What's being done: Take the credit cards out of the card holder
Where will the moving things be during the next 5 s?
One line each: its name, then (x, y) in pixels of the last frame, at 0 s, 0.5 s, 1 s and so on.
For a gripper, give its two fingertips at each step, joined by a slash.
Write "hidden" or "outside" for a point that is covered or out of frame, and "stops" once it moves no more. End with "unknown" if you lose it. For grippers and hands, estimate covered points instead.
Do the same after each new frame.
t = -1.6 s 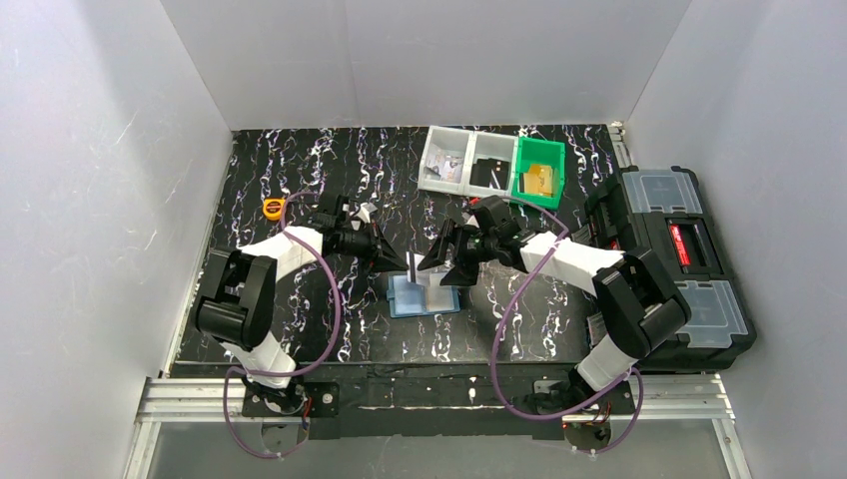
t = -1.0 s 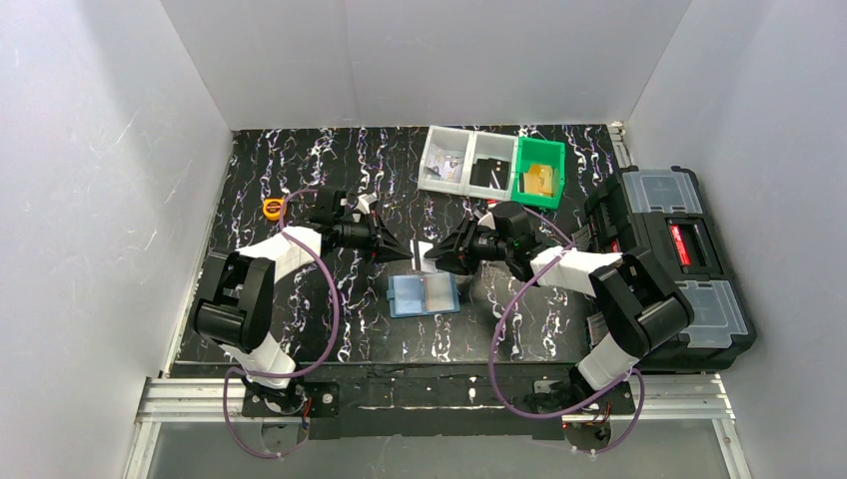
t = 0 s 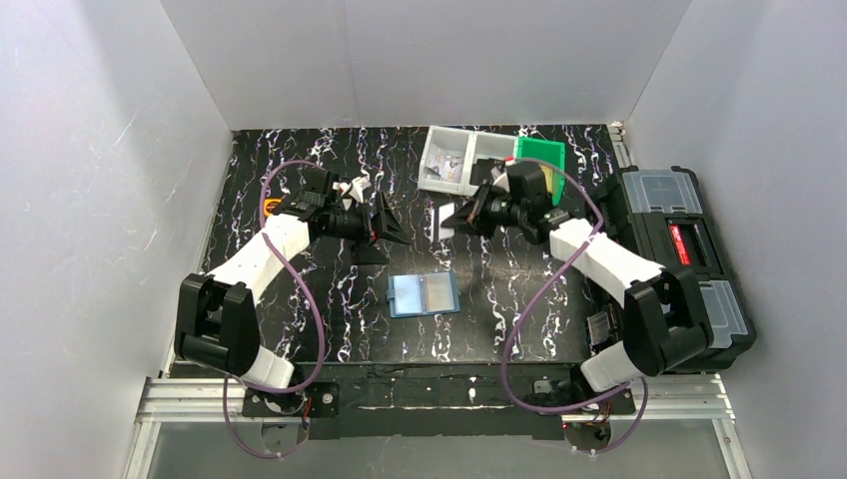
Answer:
white card with black stripe: (443, 221) (452, 156) (446, 165) stops
robot's left gripper: (390, 259)/(409, 241) (386, 261)/(407, 245) (384, 261)/(406, 247) (383, 264)/(405, 249) (386, 278)/(412, 269) (388, 290)/(398, 287) (394, 293)/(398, 292) (397, 294)/(400, 293) (398, 295)/(401, 294) (396, 291)/(404, 289) (420, 281)/(422, 281)
robot's right gripper: (444, 223)/(444, 223) (452, 153)/(452, 153) (440, 150)/(447, 155) (442, 138)/(461, 154) (459, 220)/(474, 229) (448, 292)/(458, 295) (446, 294)/(452, 296) (440, 295)/(444, 295) (431, 298)/(434, 298) (426, 298)/(429, 298) (427, 299)/(427, 299)

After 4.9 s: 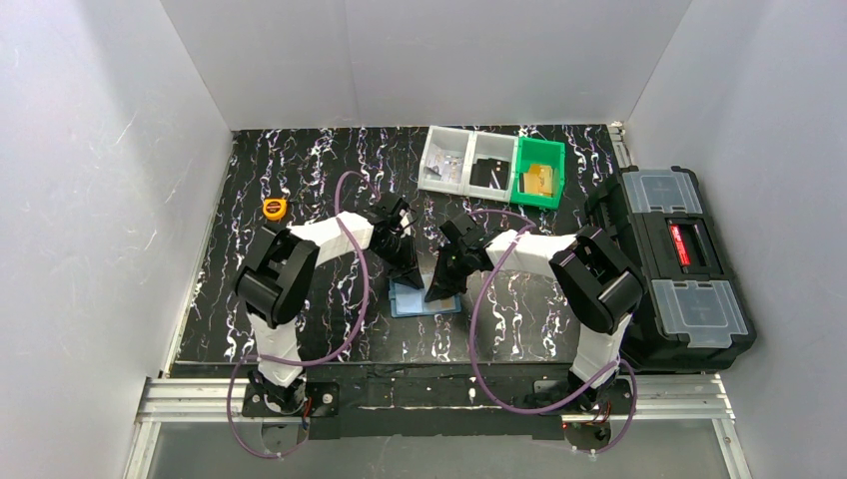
robot's left gripper: (422, 285)/(424, 284) (424, 284)/(425, 284) (422, 285)/(422, 285) (422, 285)/(422, 285) (422, 285)/(422, 285) (414, 283)/(419, 282) (389, 279)/(394, 278) (383, 277)/(388, 275) (404, 270)/(408, 268) (426, 274)/(428, 274) (424, 281)/(424, 281)
robot's right gripper: (427, 299)/(427, 299) (427, 299)/(427, 299) (429, 294)/(433, 295) (433, 285)/(445, 288) (432, 293)/(440, 295) (440, 293)/(440, 293) (423, 278)/(427, 279) (402, 287)/(419, 292) (416, 272)/(437, 279) (445, 277)/(460, 281) (451, 288)/(457, 289)

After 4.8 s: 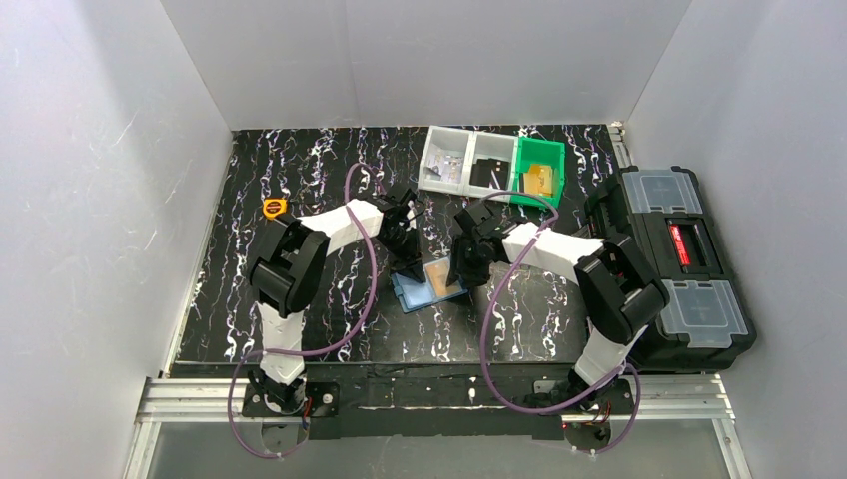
robot's left gripper: (425, 279)/(426, 278) (423, 282)/(424, 281) (425, 286)/(425, 286) (427, 288)/(427, 288) (430, 291)/(430, 291) (435, 297)/(435, 297) (438, 303)/(438, 303) stops

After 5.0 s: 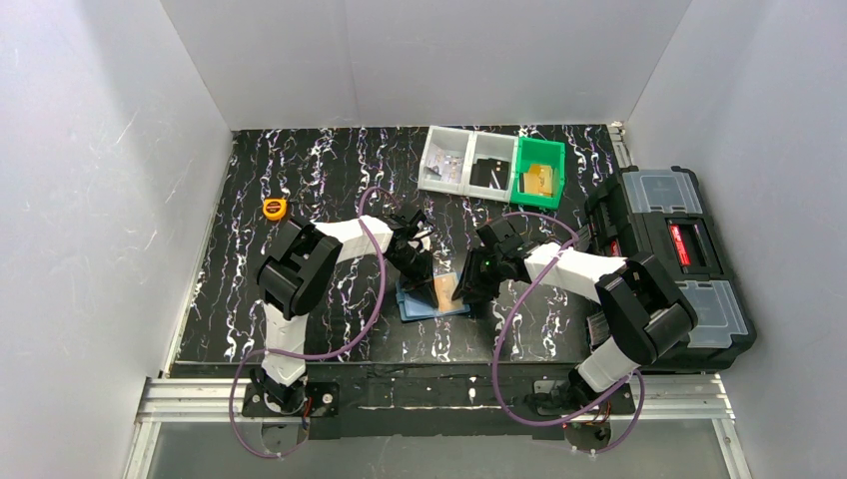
orange card: (447, 294) (447, 294) (446, 294) (445, 295) (445, 294) (447, 290) (447, 287) (444, 288) (438, 288) (432, 289) (428, 290)
robot's left gripper: (438, 303)/(438, 303) (438, 303)/(438, 303) (437, 304)/(437, 304) (436, 304)/(436, 304) (424, 298)/(426, 297) (416, 299)/(416, 299) (418, 299)/(418, 299) (408, 296)/(409, 296) (400, 291)/(401, 290) (409, 285)/(410, 285) (411, 290)/(411, 290)
robot's right gripper: (453, 296)/(463, 300) (452, 296)/(462, 301) (451, 299)/(458, 302) (455, 301)/(455, 301) (453, 298)/(453, 298) (452, 292)/(452, 292) (433, 285)/(435, 286) (420, 286)/(428, 288) (411, 286)/(431, 293) (417, 281)/(432, 287) (425, 289)/(437, 293)

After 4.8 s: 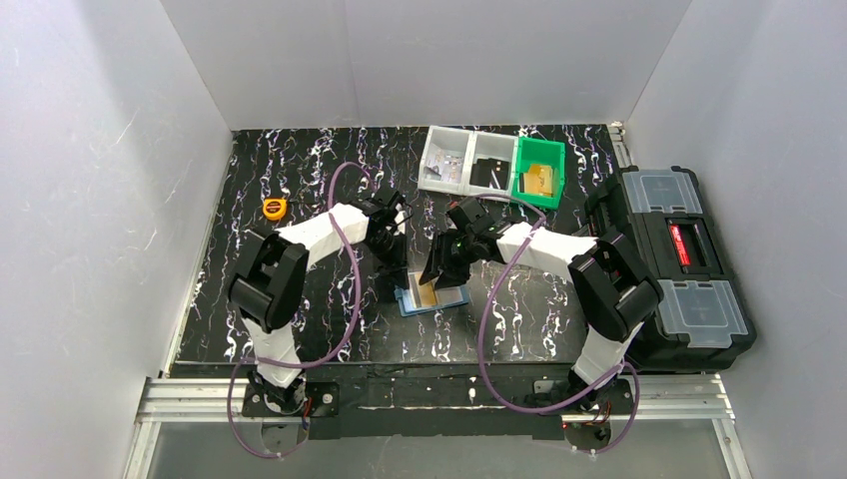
orange card: (429, 290) (428, 290) (428, 290) (427, 290) (427, 290) (427, 290) (436, 281) (450, 265) (463, 250) (508, 210) (537, 179)
robot's left gripper: (410, 286)/(411, 286) (412, 290)/(412, 290) (413, 291)/(413, 291) (413, 291)/(413, 291) (413, 291)/(413, 291) (413, 292)/(413, 292) (413, 292)/(413, 292) (412, 290)/(412, 290) (399, 269)/(431, 263) stops
robot's right gripper: (419, 281)/(433, 286) (426, 291)/(437, 295) (431, 294)/(434, 295) (432, 295)/(432, 295) (440, 293)/(440, 293) (432, 291)/(436, 294) (439, 289)/(439, 289) (455, 284)/(455, 284) (464, 257)/(464, 257) (519, 183)/(519, 183) (542, 167)/(542, 167)

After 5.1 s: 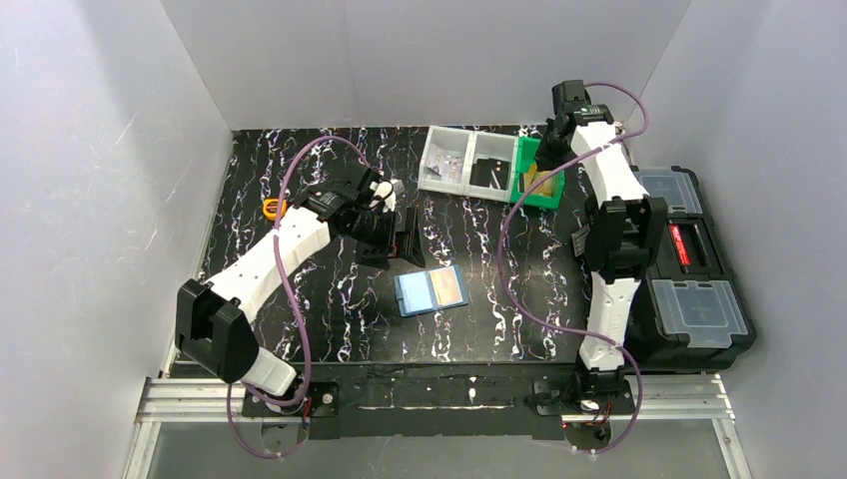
blue card holder: (431, 291) (431, 291) (431, 291) (431, 291) (432, 291) (432, 290) (433, 290) (434, 292) (441, 292) (450, 291) (459, 290)
robot's left gripper: (394, 266)/(425, 263) (391, 270)/(422, 267) (389, 274)/(422, 271) (419, 287)/(449, 288) (433, 287)/(454, 291) (439, 292)/(444, 293) (439, 293)/(439, 293) (440, 295)/(440, 295) (440, 295)/(440, 295) (427, 289)/(434, 289) (415, 288)/(418, 288)
robot's right gripper: (542, 167)/(542, 167) (529, 151)/(548, 160) (525, 170)/(547, 183) (513, 253)/(534, 267) (513, 260)/(533, 274) (509, 263)/(529, 276) (480, 275)/(490, 281) (459, 286)/(469, 292) (451, 289)/(455, 292) stops

